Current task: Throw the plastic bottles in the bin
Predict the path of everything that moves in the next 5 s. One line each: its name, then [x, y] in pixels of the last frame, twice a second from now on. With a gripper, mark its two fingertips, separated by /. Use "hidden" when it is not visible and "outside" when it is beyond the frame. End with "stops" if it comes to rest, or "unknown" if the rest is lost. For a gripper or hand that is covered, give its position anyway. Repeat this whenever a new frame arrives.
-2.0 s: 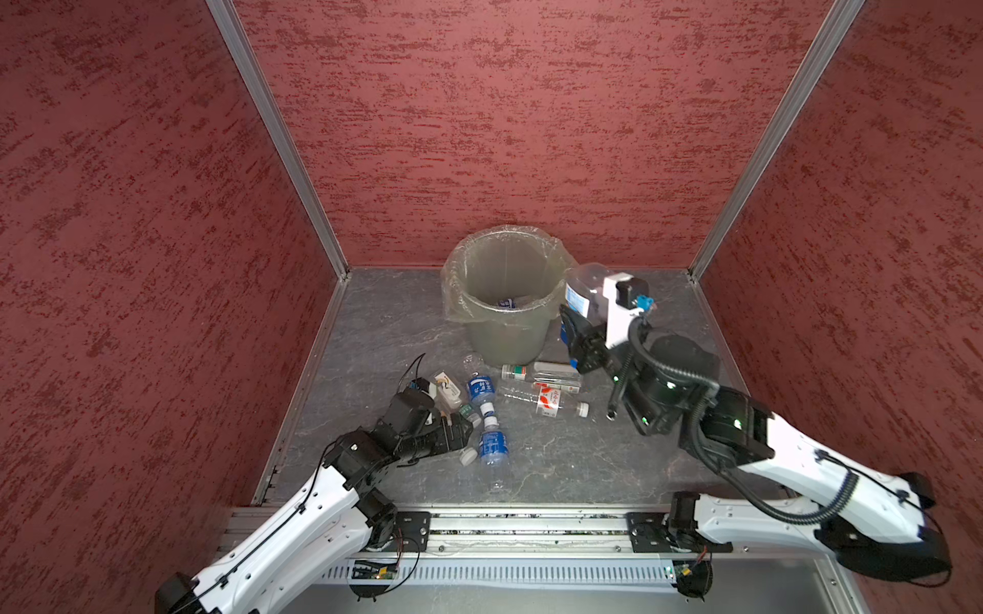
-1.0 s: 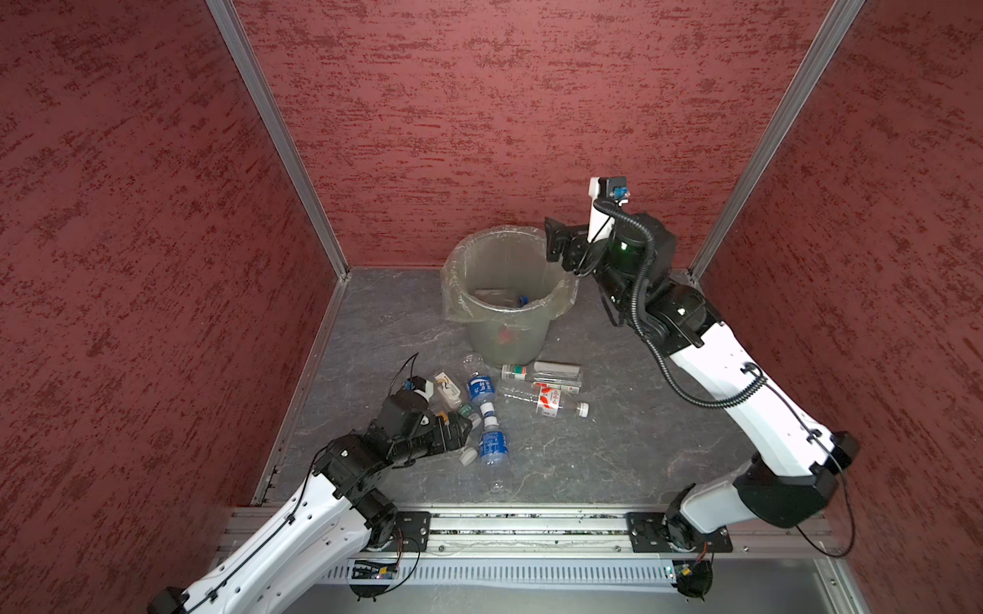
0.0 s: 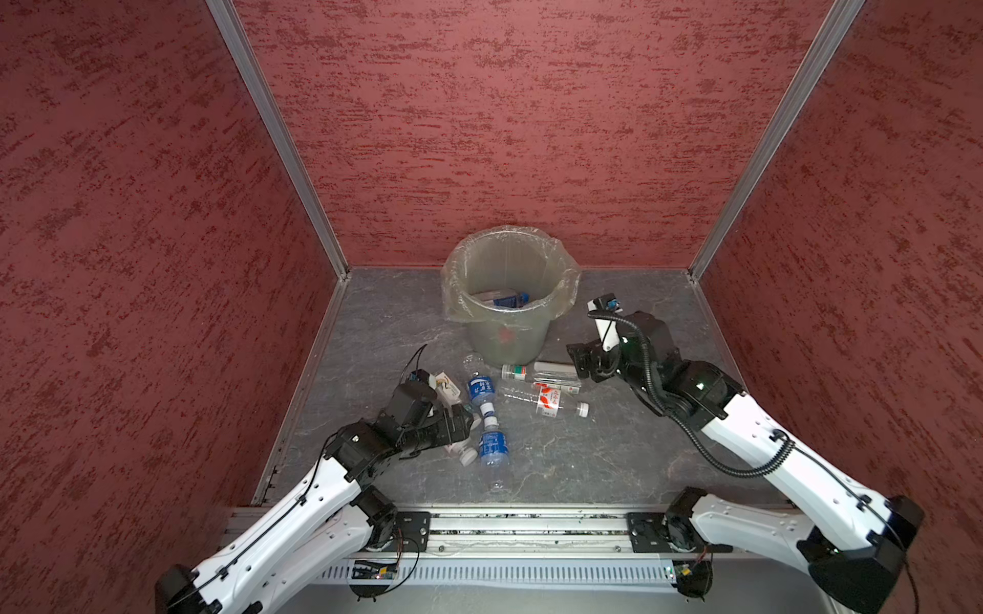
clear bottle with red and white label: [544, 399] [544, 399] [544, 399] [544, 399] [544, 399] [544, 399] [543, 401] [541, 406] [539, 412] [546, 419] [556, 428]
robot's left gripper: [436, 427]/[472, 419] [436, 427]/[472, 418] [434, 430]/[469, 419] [446, 433]/[480, 427] [448, 434]/[483, 429] stops
robot's right gripper: [567, 348]/[603, 334] [553, 379]/[580, 363] [540, 399]/[561, 382] [529, 416]/[551, 393] [525, 407]/[546, 383] [522, 407]/[540, 384] [523, 408]/[539, 386] [520, 409]/[535, 387] [518, 414]/[535, 391] [525, 416]/[538, 399] [534, 430]/[553, 408]

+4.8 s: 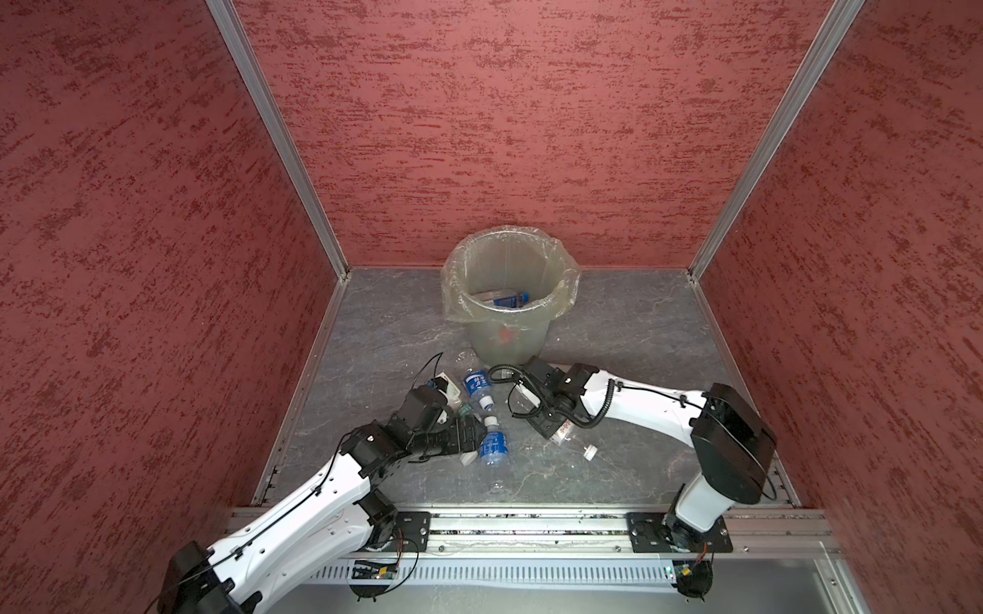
clear bottle with red and white label: [558, 427] [553, 430] [553, 430] [555, 430] [563, 422] [578, 407] [593, 385] [607, 360] [581, 315] [505, 275] [516, 287]
robot's right gripper: [537, 427]/[553, 408] [533, 433]/[551, 413] [535, 434]/[552, 416] [539, 430]/[552, 417] [540, 421]/[554, 408] [554, 402]/[570, 389] [575, 385]/[593, 374] [589, 368]/[609, 360] [566, 276]/[590, 269] [510, 218]/[554, 209] [557, 238]/[600, 230]

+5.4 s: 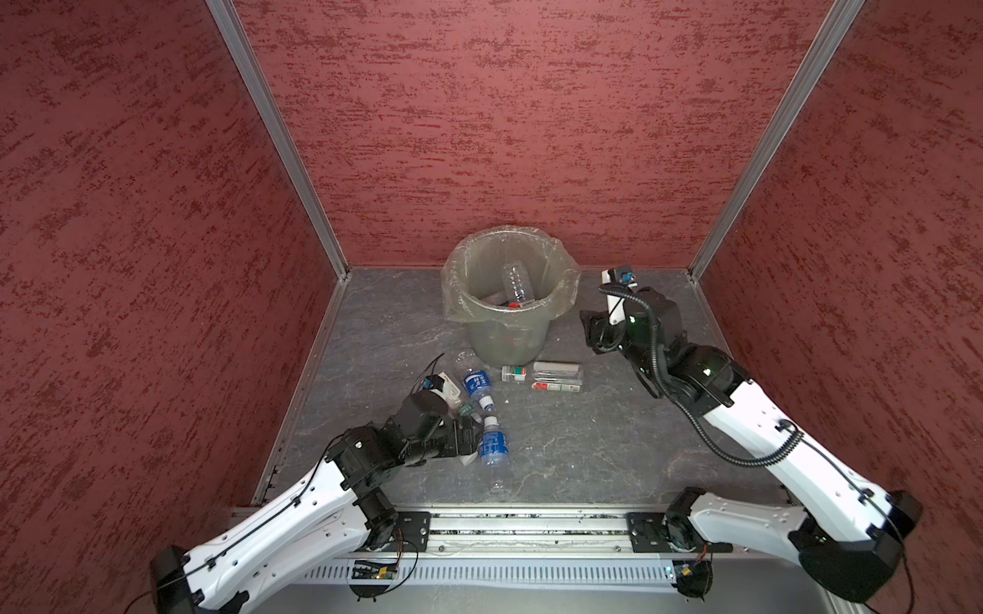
blue-label bottle with white cap: [493, 448] hidden hidden hidden hidden [508, 454] [510, 454] [512, 453] [512, 450] [509, 444] [502, 431]
robot's left gripper: [447, 433]/[482, 430] [475, 439]/[510, 442] [485, 447]/[516, 446] [478, 454]/[508, 450] [480, 457]/[509, 453] [493, 460]/[522, 458] [499, 461]/[527, 459] [504, 457]/[531, 456] [506, 456]/[529, 457] [504, 447]/[526, 450] [491, 433]/[512, 437]
robot's right gripper: [582, 312]/[611, 306] [600, 349]/[628, 345] [605, 361]/[633, 357] [606, 360]/[634, 356] [605, 361]/[633, 357] [605, 361]/[632, 357] [607, 360]/[634, 356] [607, 360]/[633, 356] [606, 361]/[632, 357] stops

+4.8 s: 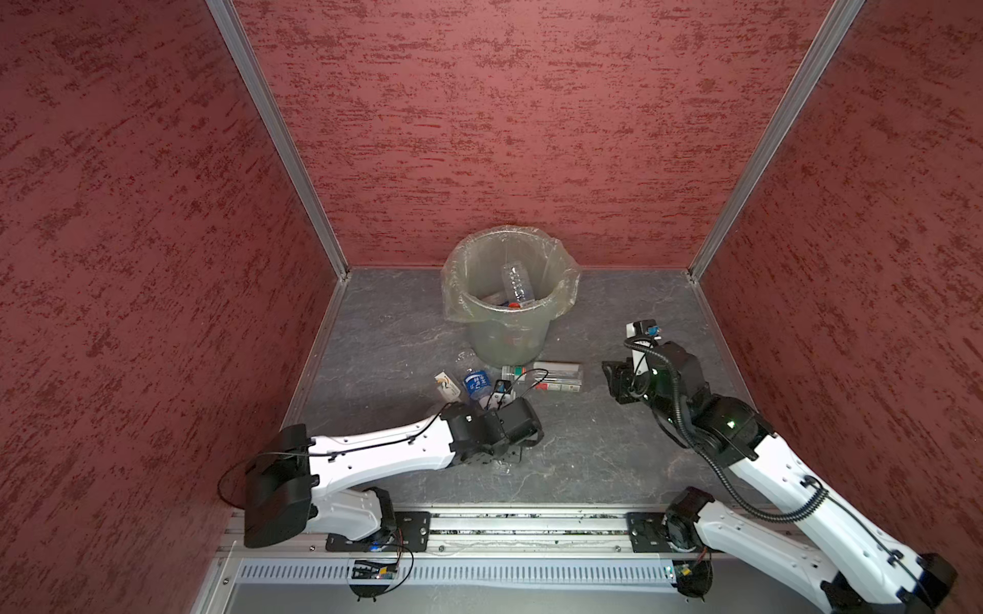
blue-label bottle with white cap: [507, 441] [494, 421] [475, 416] [467, 335] [505, 285] [533, 288] stops
robot's left gripper: [496, 438]/[518, 442] [483, 424]/[506, 429] [467, 418]/[490, 425] [467, 373]/[492, 381] [496, 239]/[535, 239] [483, 240]/[527, 242] [458, 290]/[501, 294] [435, 343]/[476, 345] [424, 385]/[463, 383] [422, 400]/[459, 395] [423, 402]/[461, 397]
robot's right gripper: [603, 364]/[627, 360] [602, 364]/[625, 360] [600, 365]/[623, 361] [600, 365]/[623, 361] [600, 365]/[623, 362] [600, 368]/[629, 364] [577, 370]/[614, 361] [558, 366]/[594, 357] [549, 360]/[581, 355] [545, 369]/[574, 364] [547, 384]/[575, 380]

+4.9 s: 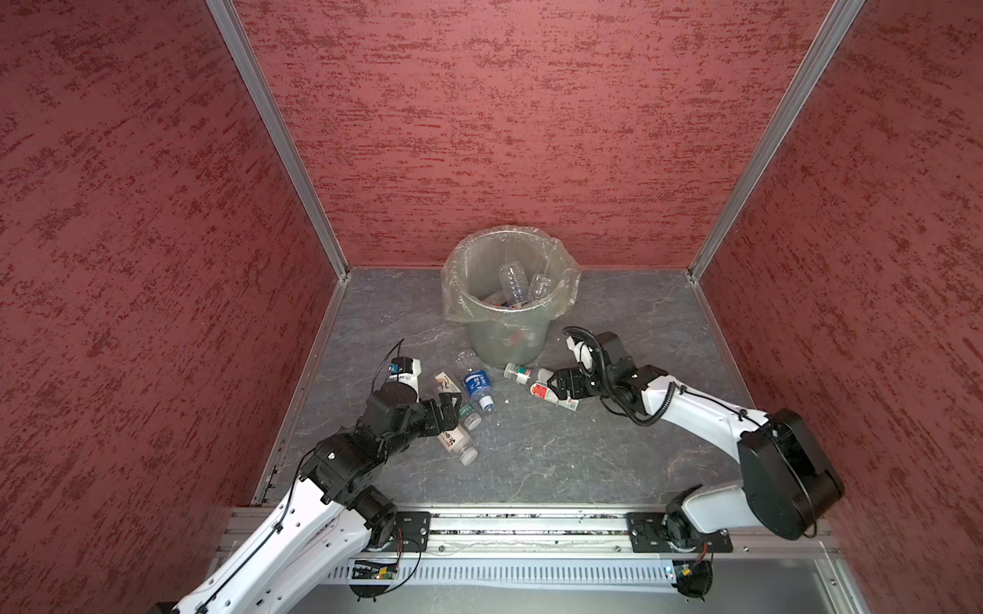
robot's right gripper: [548, 382]/[577, 378] [542, 396]/[571, 389] [538, 394]/[568, 384] [527, 403]/[557, 388] [528, 401]/[555, 384] [529, 412]/[552, 395] [528, 413]/[549, 395] [531, 416]/[551, 399] [533, 414]/[548, 401] stops

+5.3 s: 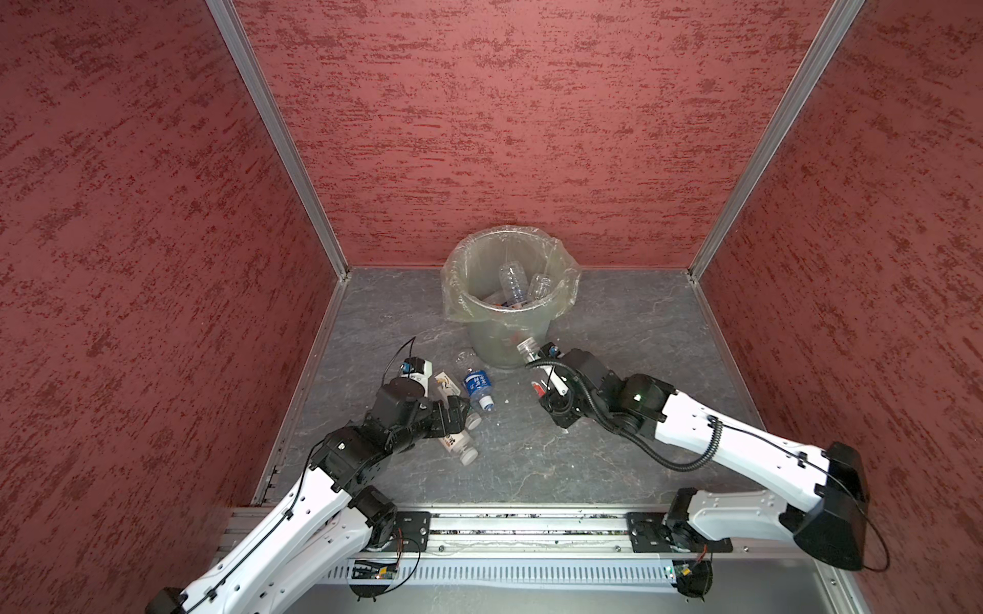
square clear bottle with green neck band: [550, 382] [568, 379] [586, 370] [574, 301] [517, 239] [478, 279] [481, 286] stops
robot's left gripper: [433, 407]/[469, 404] [447, 410]/[483, 411] [455, 408]/[492, 413] [455, 407]/[492, 412] [443, 412]/[480, 414] [431, 423]/[469, 422] [428, 429]/[467, 425] [426, 437]/[464, 427] [430, 442]/[464, 430] stops
robot's right gripper: [541, 402]/[558, 388] [553, 395]/[572, 380] [571, 387]/[591, 372] [554, 331]/[578, 318] [508, 226]/[551, 215] [527, 230]/[570, 220] [540, 284]/[581, 274] [565, 327]/[601, 317] [580, 358]/[614, 350] [585, 365]/[619, 358] [586, 366]/[620, 359]

